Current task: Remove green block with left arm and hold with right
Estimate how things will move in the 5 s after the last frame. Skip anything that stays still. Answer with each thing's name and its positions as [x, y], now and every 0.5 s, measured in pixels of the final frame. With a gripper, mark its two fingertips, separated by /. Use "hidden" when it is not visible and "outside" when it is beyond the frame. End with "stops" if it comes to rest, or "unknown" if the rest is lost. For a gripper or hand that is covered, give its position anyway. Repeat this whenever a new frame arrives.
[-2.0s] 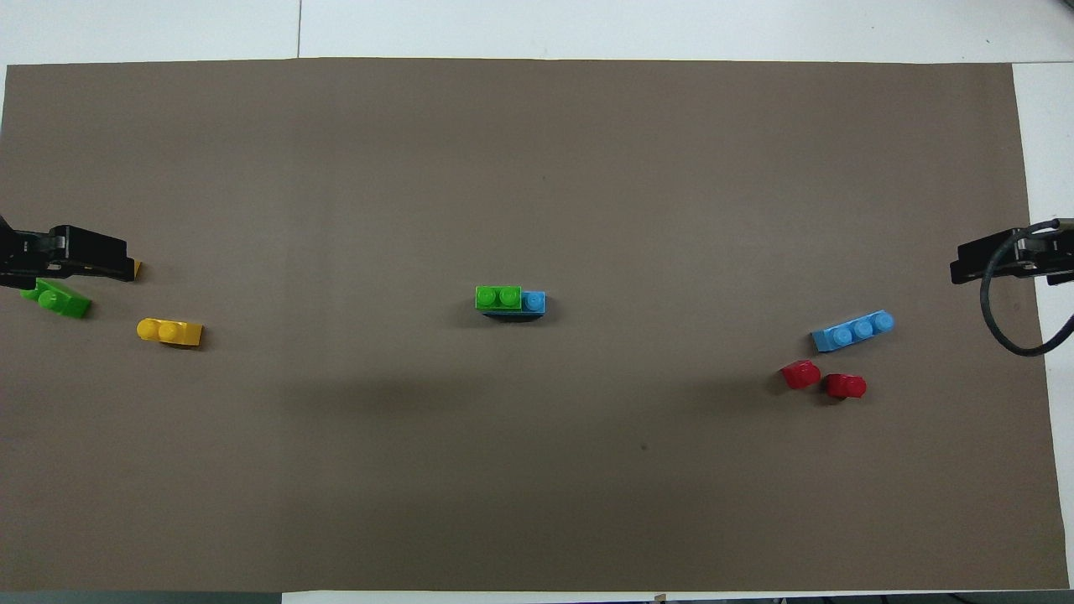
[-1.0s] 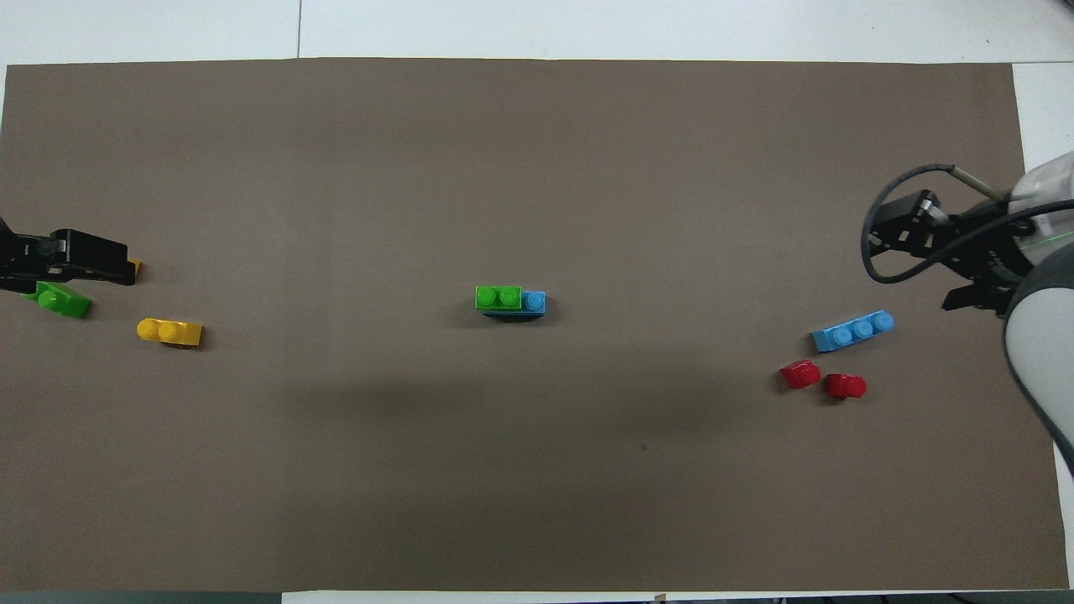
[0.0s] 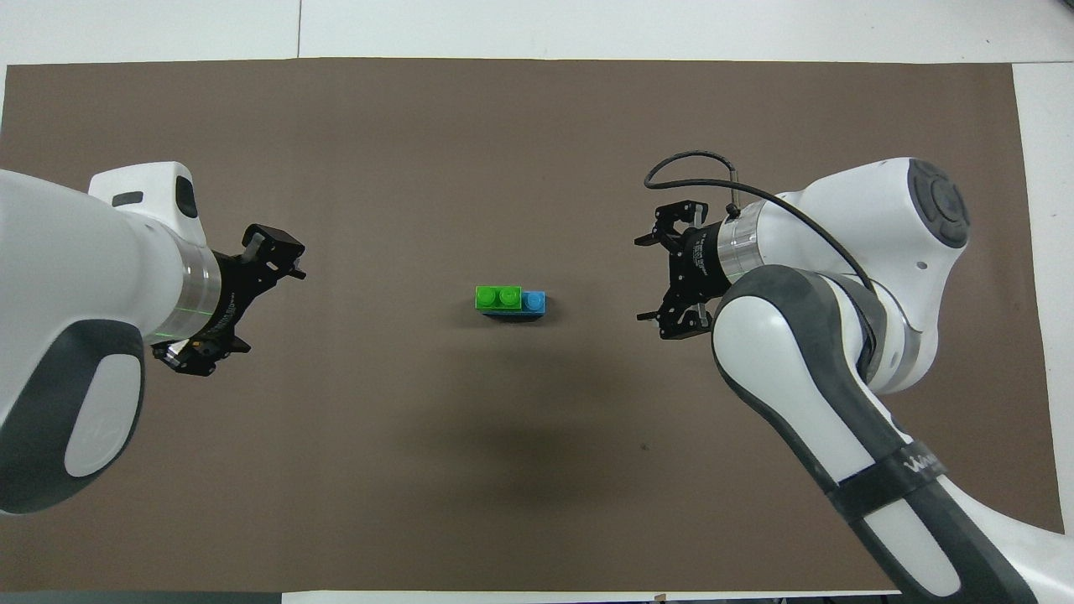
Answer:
green block: [498, 299] [498, 299] [498, 299] [498, 299] [498, 299] [500, 306] hidden hidden [458, 302] [383, 283] [257, 254]
long blue block: [512, 304] [512, 304] [512, 304] [512, 304] [512, 304] [512, 309] [512, 312] [514, 310] [515, 305] [587, 279] [737, 234]
robot's left gripper: [297, 273]/[249, 342] [373, 286]/[358, 363] [436, 280]/[435, 351] [464, 275]/[473, 342] [470, 268]/[481, 332] [482, 264]/[491, 325] [484, 268]/[491, 324] [498, 294]/[497, 317] [482, 291]/[482, 314] [384, 262]/[378, 287] [250, 233]/[241, 257]
robot's right gripper: [640, 314]/[637, 246] [591, 324]/[593, 260] [563, 329]/[565, 269] [542, 337]/[545, 279] [534, 339]/[536, 288] [532, 323]/[532, 302] [532, 323]/[532, 302] [534, 321]/[534, 300] [533, 319]/[534, 298] [571, 277]/[573, 255] [753, 241]/[750, 217]

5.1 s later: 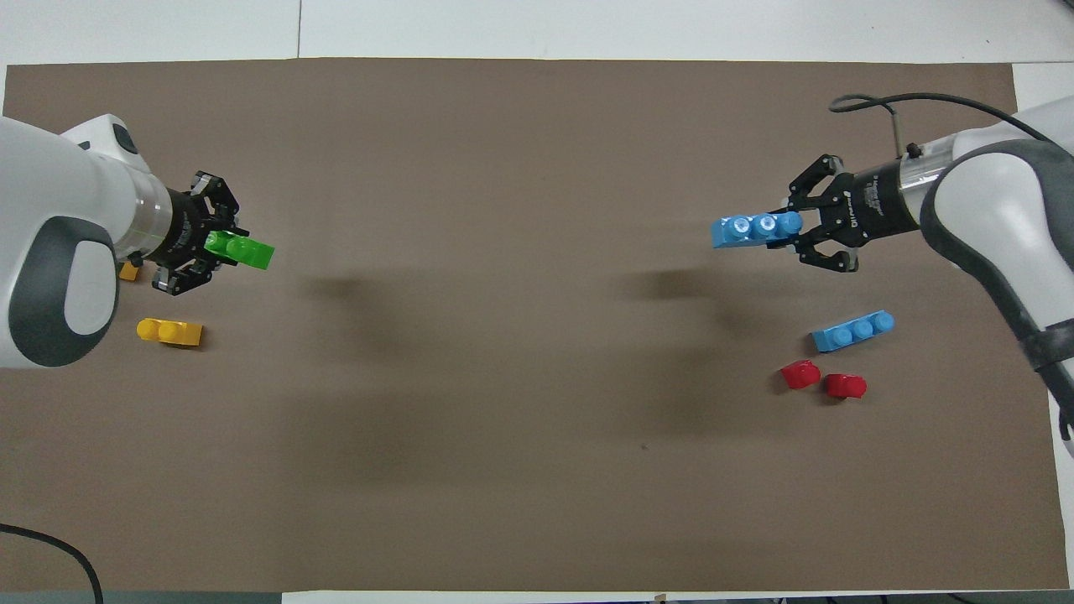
green block: [240, 250] [199, 243] [210, 240] stops
long blue block: [757, 228] [810, 272] [799, 279] [786, 286] stops
robot's left gripper: [235, 231]/[225, 255] [195, 225]/[185, 246] [206, 222]/[197, 242] [209, 224]/[200, 243] [212, 208]/[190, 252] [200, 187]/[169, 240] [161, 184]/[104, 228] [119, 229]/[35, 253] [100, 269]/[6, 282] stops
robot's right gripper: [774, 244]/[770, 220] [822, 283]/[818, 261] [812, 288]/[808, 266] [799, 295]/[793, 267] [812, 297]/[799, 239] [884, 298]/[846, 240] [984, 310]/[905, 279] [1042, 297]/[951, 291] [1050, 281]/[958, 275] stops

